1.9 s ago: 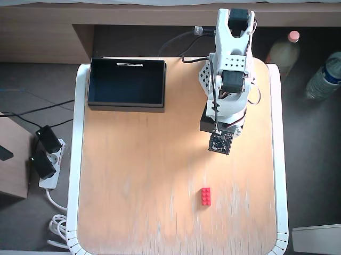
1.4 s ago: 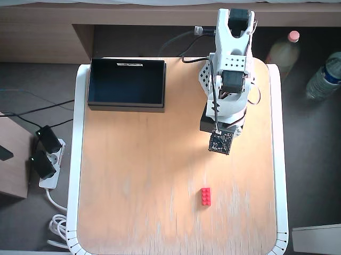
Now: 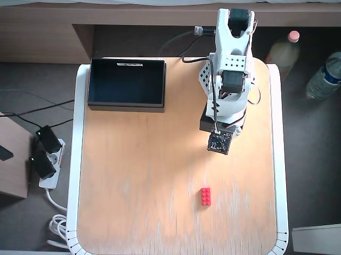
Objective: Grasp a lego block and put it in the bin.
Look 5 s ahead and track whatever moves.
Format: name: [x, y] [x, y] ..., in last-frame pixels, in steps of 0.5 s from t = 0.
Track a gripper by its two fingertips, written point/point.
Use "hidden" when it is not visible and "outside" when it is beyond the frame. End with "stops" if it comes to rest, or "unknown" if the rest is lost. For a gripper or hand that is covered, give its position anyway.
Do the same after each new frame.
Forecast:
gripper: [222, 190]/[222, 190] [220, 190]/[220, 190] [218, 191]/[218, 191] [189, 209]/[189, 209] [165, 226]/[165, 225] [173, 241]/[174, 236] [190, 250]/[190, 243] [190, 253]/[190, 245] [189, 254]/[189, 246] [190, 253]/[190, 251] [173, 248]/[173, 246]

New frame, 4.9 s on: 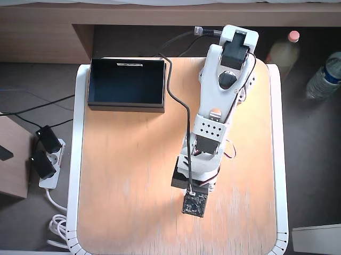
red lego block: hidden hidden hidden [141, 80] [135, 76] [125, 73] [126, 81] [135, 96] hidden [135, 96] [135, 96]
gripper: [178, 249]/[178, 248] [149, 227]/[150, 226] [89, 154]/[91, 155] [60, 75]/[63, 77] [53, 55]/[56, 57] [50, 50]/[53, 52] [48, 52]/[52, 56] [47, 82]/[52, 84] [83, 128]/[83, 128] [171, 153]/[171, 154] [223, 178]/[223, 179]

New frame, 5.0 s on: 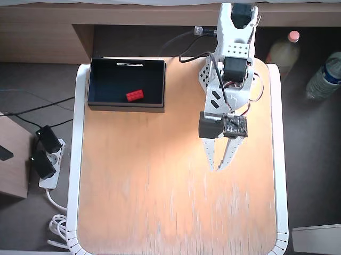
gripper: [223, 178]/[223, 179] [228, 190]/[228, 190] [233, 193]/[233, 193] stops

